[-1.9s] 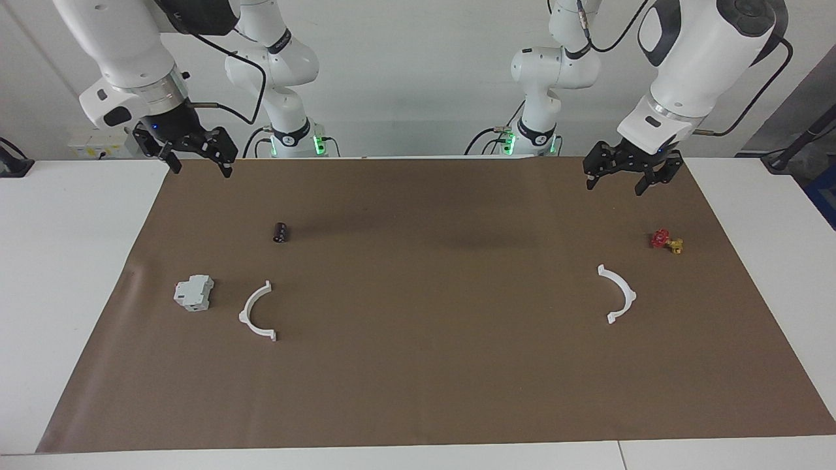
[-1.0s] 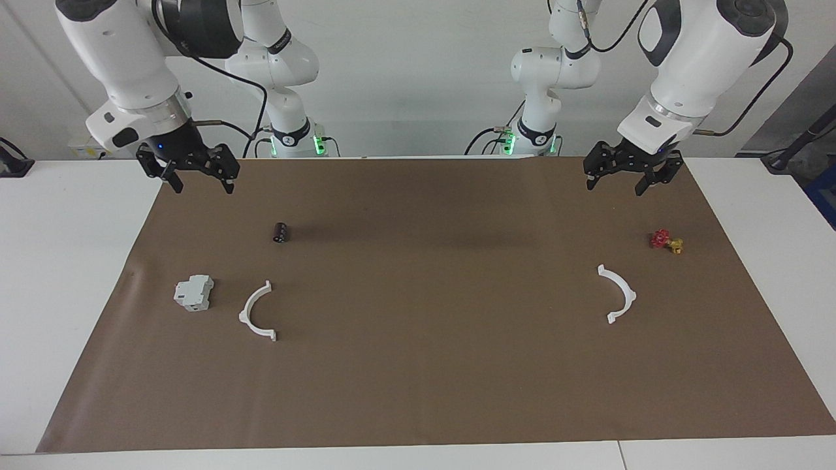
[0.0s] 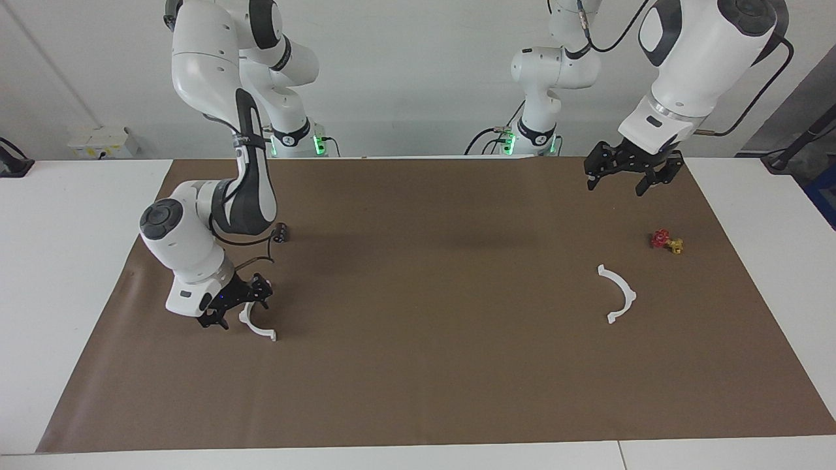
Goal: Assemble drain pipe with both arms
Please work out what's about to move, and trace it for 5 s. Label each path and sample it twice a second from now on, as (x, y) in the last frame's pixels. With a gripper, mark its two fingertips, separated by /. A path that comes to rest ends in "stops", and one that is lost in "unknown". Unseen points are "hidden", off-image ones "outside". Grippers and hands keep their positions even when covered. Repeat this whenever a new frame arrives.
white half-ring pipe clamp: (256, 312) (257, 311) (257, 311) (319, 284) (398, 272) (423, 273) stops
robot's left gripper: (596, 185)/(641, 190) (596, 186)/(641, 190) (596, 186)/(641, 191) (596, 187)/(641, 191) (596, 187)/(641, 191) (596, 187)/(641, 192) (596, 187)/(641, 192) (596, 188)/(641, 192) (596, 188)/(641, 192) (596, 188)/(641, 193) (608, 209)/(652, 212)
robot's right gripper: (226, 325)/(263, 307) (228, 328)/(260, 312) (243, 323)/(252, 320) (299, 292)/(308, 290) (389, 277)/(397, 276) (414, 278)/(422, 277) (412, 279)/(419, 277) (413, 281)/(420, 280) (413, 281)/(421, 280) (400, 276)/(433, 270) (317, 254)/(360, 254)

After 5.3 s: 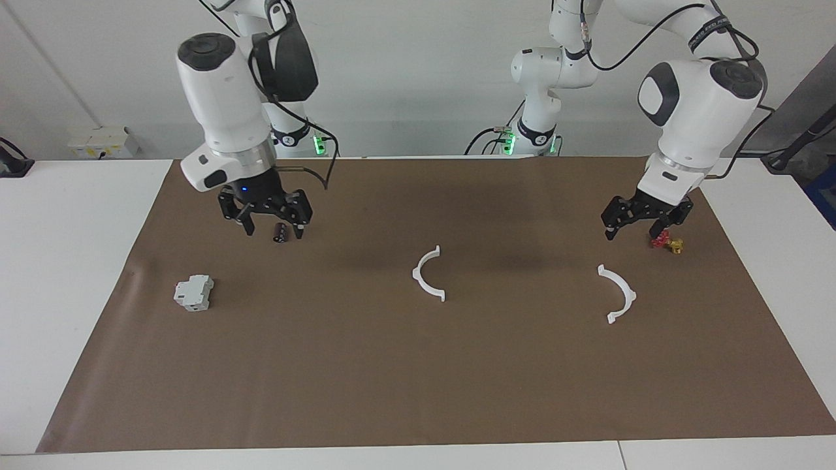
white half-ring pipe clamp: (619, 294) (619, 294) (619, 294) (619, 294) (619, 294) (619, 294) (619, 294) (619, 294) (618, 295) (611, 296) (580, 296)
robot's left gripper: (615, 238)/(656, 235) (629, 263)/(661, 254) (620, 284)/(645, 269) (615, 291)/(639, 275) (610, 289)/(635, 274) (606, 286)/(631, 271) (608, 285)/(633, 270) (610, 287)/(634, 272) (611, 288)/(628, 278) (617, 285)/(619, 284) (589, 288)/(591, 287)
robot's right gripper: (251, 231)/(296, 235) (176, 191)/(222, 195) (150, 186)/(196, 190) (146, 166)/(193, 171) (153, 169)/(202, 173) (154, 174)/(203, 176) stops

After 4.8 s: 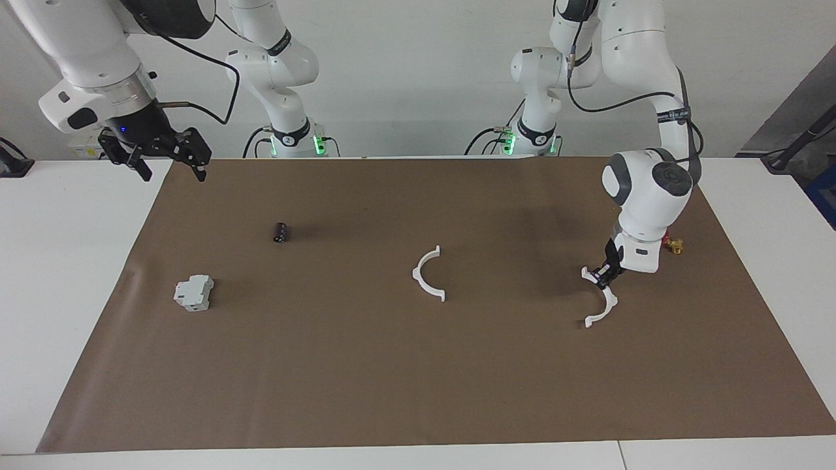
white half-ring pipe clamp: (601, 296) (545, 295) (505, 286) (466, 272) (462, 272) stops
robot's left gripper: (604, 287)/(606, 286) (543, 283)/(544, 282) (483, 266)/(484, 265) (468, 260)/(469, 258) (467, 264)/(468, 263) (459, 263)/(461, 261) stops

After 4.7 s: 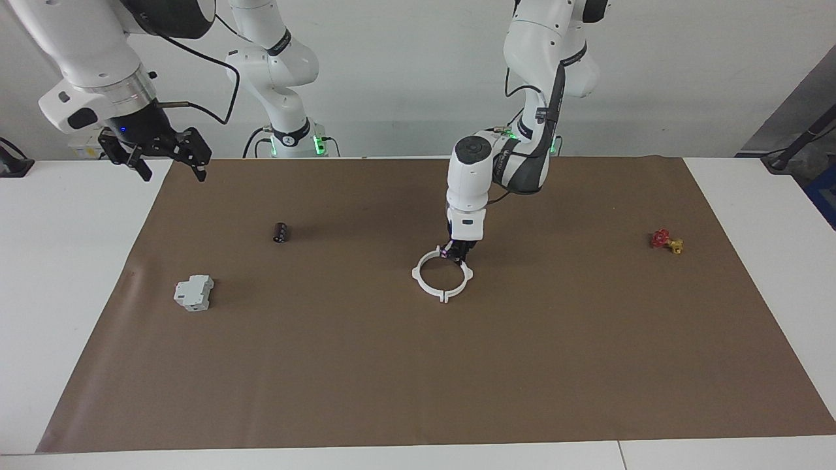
robot's left gripper: (458, 264)/(460, 263) (458, 264)/(459, 263) (453, 268)/(464, 259) (448, 270)/(471, 252) (459, 269)/(483, 249) (541, 244)/(574, 228) (610, 233)/(648, 222) (638, 226)/(676, 220) (632, 220)/(671, 216) stops

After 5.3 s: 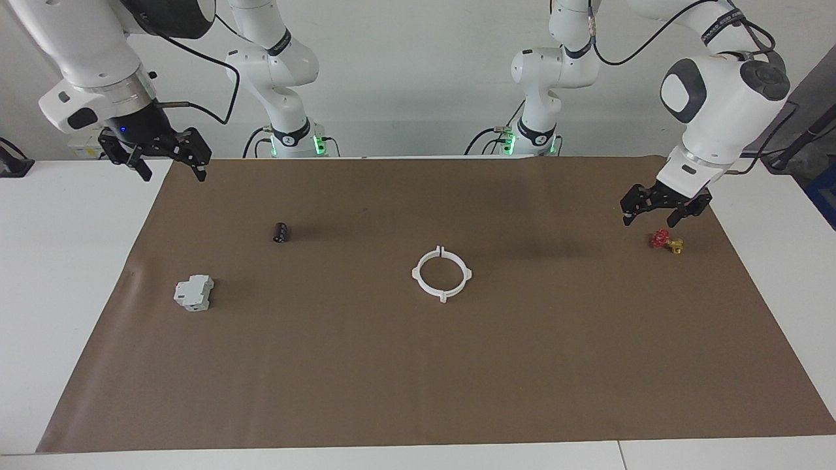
robot's left gripper: (632, 221)/(673, 222) (633, 221)/(674, 221) (633, 222)/(674, 221) (635, 217)/(677, 217) (650, 180)/(694, 180) (645, 180)/(690, 181) (636, 180)/(682, 183) (633, 185)/(679, 187) (624, 184)/(670, 187) (636, 188)/(682, 190) (646, 190)/(692, 190)

